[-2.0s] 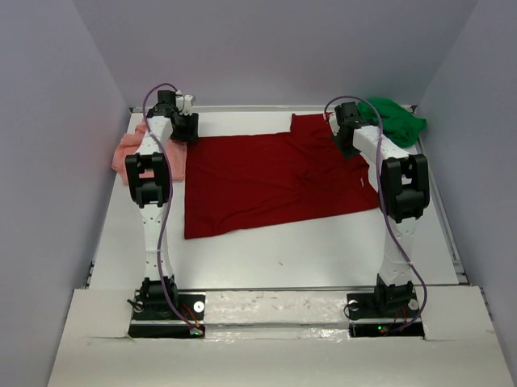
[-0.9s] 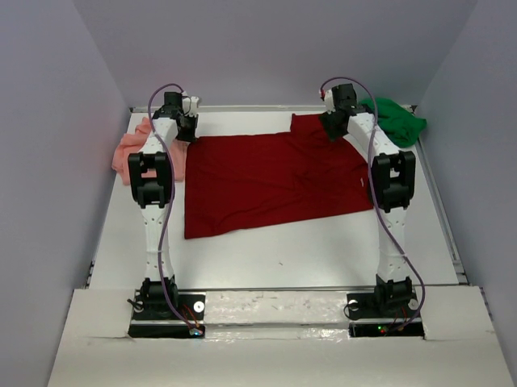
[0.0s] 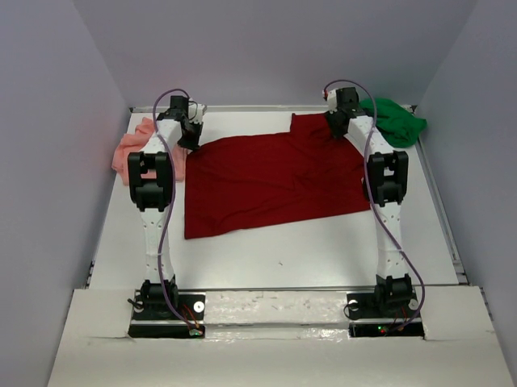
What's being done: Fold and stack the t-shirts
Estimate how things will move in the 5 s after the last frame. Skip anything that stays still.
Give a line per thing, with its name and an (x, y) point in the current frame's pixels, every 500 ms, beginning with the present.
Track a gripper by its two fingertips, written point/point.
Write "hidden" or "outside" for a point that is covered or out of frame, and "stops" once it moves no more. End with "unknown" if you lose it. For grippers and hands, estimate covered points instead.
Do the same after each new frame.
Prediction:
dark red t-shirt: (279, 177) (279, 177) (279, 176) (279, 175) (279, 174) (279, 176) (281, 183) (281, 186) (282, 188) stops
robot's left gripper: (197, 150)/(197, 150) (197, 149)/(197, 149) (197, 151)/(197, 151) (197, 139)/(197, 139) (197, 129)/(197, 129) (193, 128)/(193, 128) (192, 147)/(192, 147) (191, 150)/(191, 150) (191, 161)/(191, 161) (196, 166)/(196, 166) (197, 175)/(197, 175)
robot's right gripper: (337, 134)/(347, 128) (335, 133)/(344, 129) (339, 133)/(339, 133) (343, 133)/(343, 133) (347, 122)/(347, 122) (355, 130)/(355, 130) (360, 142)/(360, 142) (361, 146)/(361, 146) (362, 150)/(362, 150) (363, 159)/(363, 159) (363, 168)/(363, 168)

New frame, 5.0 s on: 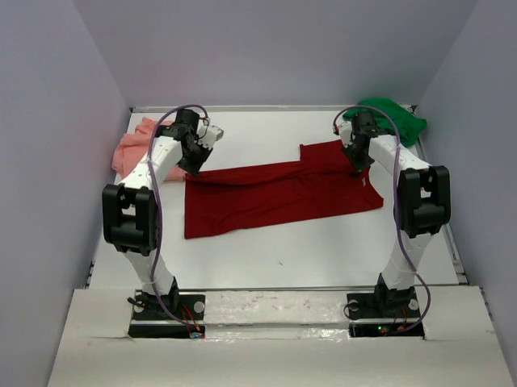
robot's left gripper: (197, 175)/(197, 175) (195, 183)/(195, 183) (199, 187)/(199, 187) (202, 189)/(202, 189) (199, 203)/(199, 203) (193, 202)/(201, 208) (183, 195)/(196, 206) (177, 178)/(192, 189) (171, 161)/(189, 169) (164, 172)/(182, 179) (162, 174)/(180, 181)
robot's right gripper: (363, 168)/(363, 168) (361, 177)/(361, 177) (356, 179)/(371, 167) (365, 159)/(383, 145) (369, 153)/(389, 138) (371, 155)/(390, 140) (372, 157)/(392, 142) (359, 147)/(374, 137) (342, 136)/(347, 133) (342, 141)/(350, 138) (340, 143)/(348, 139)

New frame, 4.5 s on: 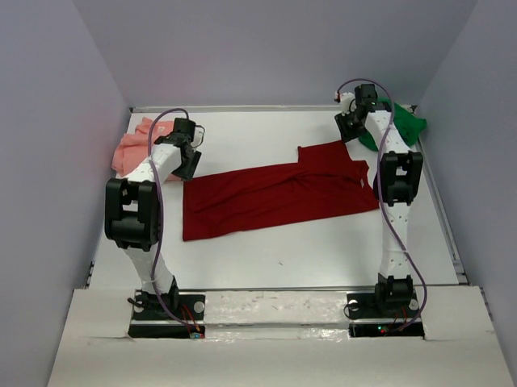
robot's right gripper: (342, 141)/(350, 138) (340, 143)/(348, 139) (338, 143)/(343, 140) (339, 143)/(339, 143) (342, 144)/(342, 144) (353, 141)/(353, 141) (353, 165)/(353, 165) (356, 180)/(356, 180) (355, 193)/(355, 193) (344, 212)/(352, 207) (340, 211)/(350, 204)

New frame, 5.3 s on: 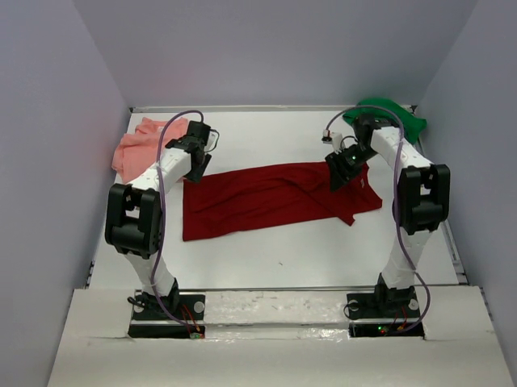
robot's right gripper: (330, 191)/(336, 187) (312, 184)/(318, 179) (314, 185)/(321, 179) (319, 181)/(322, 179) (321, 184)/(321, 184) (325, 184)/(325, 184) (323, 200)/(328, 196) (319, 183)/(325, 177) (318, 186)/(324, 181) (318, 187)/(322, 183) (320, 185)/(320, 185)

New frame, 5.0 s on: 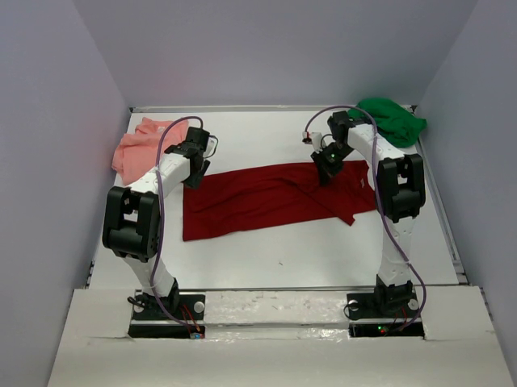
robot's left gripper: (170, 175)/(187, 185) (171, 174)/(188, 184) (172, 174)/(189, 184) (172, 174)/(189, 184) (173, 174)/(189, 184) (174, 175)/(190, 184) (187, 174)/(202, 183) (204, 191)/(209, 195) (192, 202)/(197, 207) (188, 207)/(193, 212) (190, 206)/(196, 212)
robot's right gripper: (320, 185)/(320, 185) (326, 194)/(326, 194) (320, 200)/(320, 200) (310, 210)/(310, 210) (304, 217)/(304, 217) (294, 223)/(301, 216) (298, 192)/(307, 181) (335, 175)/(354, 165) (349, 180)/(371, 172) (352, 185)/(374, 178) (352, 185)/(374, 178)

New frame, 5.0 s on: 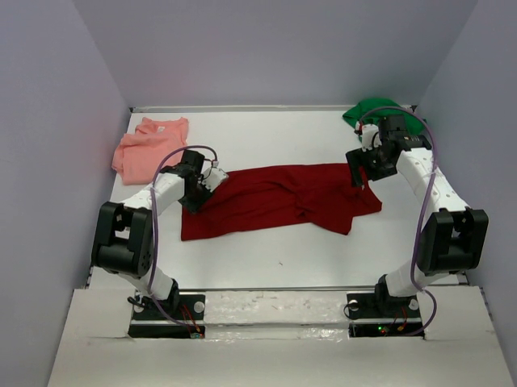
robot's left gripper: (190, 206)/(196, 212) (193, 209)/(198, 214) (195, 209)/(195, 209) (191, 203)/(191, 203) (183, 190)/(183, 190) (179, 180)/(179, 180) (174, 189)/(174, 189) (172, 193)/(172, 193) stops
robot's right gripper: (352, 185)/(374, 178) (352, 187)/(374, 180) (352, 187)/(374, 180) (352, 188)/(373, 182) (349, 189)/(369, 183) (347, 192)/(366, 186) (347, 192)/(366, 186) (344, 197)/(355, 194) (341, 185)/(348, 183) (341, 189)/(346, 187) (345, 190)/(345, 190)

